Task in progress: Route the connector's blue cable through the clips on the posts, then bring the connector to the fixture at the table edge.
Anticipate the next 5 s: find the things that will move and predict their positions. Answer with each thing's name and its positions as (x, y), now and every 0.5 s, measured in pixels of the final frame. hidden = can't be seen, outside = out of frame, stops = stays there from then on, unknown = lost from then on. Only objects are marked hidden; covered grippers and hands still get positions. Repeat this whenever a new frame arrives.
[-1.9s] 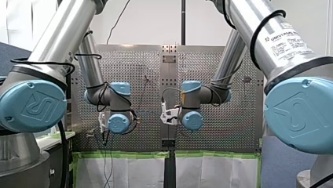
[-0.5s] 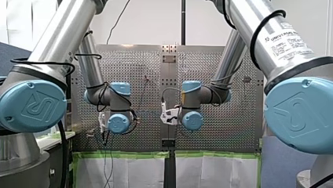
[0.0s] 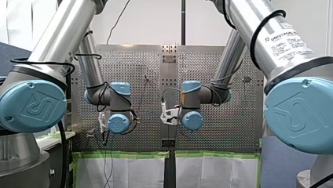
blue cable with connector: (119, 130) (119, 130) (119, 130) (119, 130) (118, 132) (119, 135) (120, 136) (119, 132) (118, 128) (118, 126) (118, 123)
robot's left gripper: (131, 115) (131, 115) (131, 115) (131, 115) (130, 122) (132, 121) (133, 120) (132, 115) (130, 101) (129, 88) (131, 86)
robot's right gripper: (179, 111) (179, 111) (179, 111) (178, 111) (179, 111) (178, 114) (178, 130) (177, 125) (173, 106) (173, 94) (173, 90)

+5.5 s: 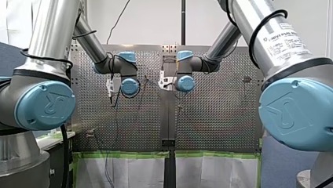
blue cable with connector: (119, 120) (121, 120) (122, 119) (122, 119) (121, 118) (121, 117) (121, 117) (122, 117) stops
robot's right gripper: (173, 84) (177, 82) (179, 82) (178, 82) (178, 81) (177, 84) (178, 83) (178, 81) (178, 81) (179, 80) (183, 80)

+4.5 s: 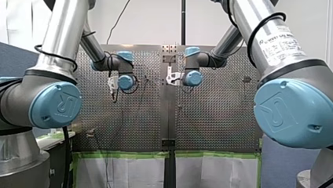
blue cable with connector: (123, 117) (124, 117) (124, 116) (125, 117) (125, 117) (125, 117) (126, 116) (127, 116) (129, 115) (130, 115) (132, 115)
robot's left gripper: (133, 80) (133, 78) (133, 77) (133, 81) (133, 81) (132, 82) (131, 83) (133, 80) (135, 80) (139, 81) (140, 78)
robot's right gripper: (179, 80) (183, 80) (185, 77) (186, 83) stops

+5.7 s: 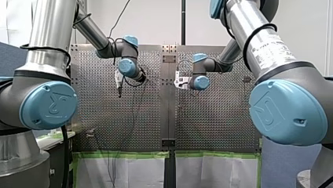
robot's left gripper: (142, 78) (144, 78) (145, 78) (150, 77) (154, 73) (158, 77) (155, 85) (157, 84) (155, 82) stops

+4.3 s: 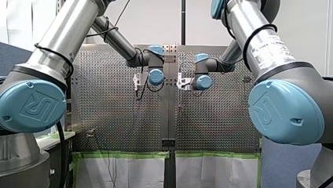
robot's left gripper: (156, 80) (156, 82) (155, 80) (156, 85) (154, 83) (154, 82) (153, 82) (157, 84) (157, 91) (157, 95) (162, 96)
robot's right gripper: (188, 86) (188, 87) (188, 87) (188, 87) (188, 87) (188, 87) (188, 87) (191, 89) (193, 91) (193, 92) (196, 94)

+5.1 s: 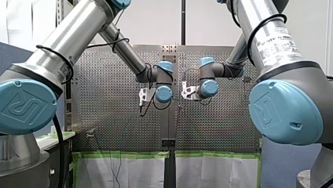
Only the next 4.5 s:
robot's left gripper: (162, 97) (162, 100) (162, 106) (163, 106) (164, 109) (166, 109) stops
robot's right gripper: (196, 96) (197, 101) (199, 106) (203, 109) (206, 108) (206, 108) (207, 107) (212, 107) stops

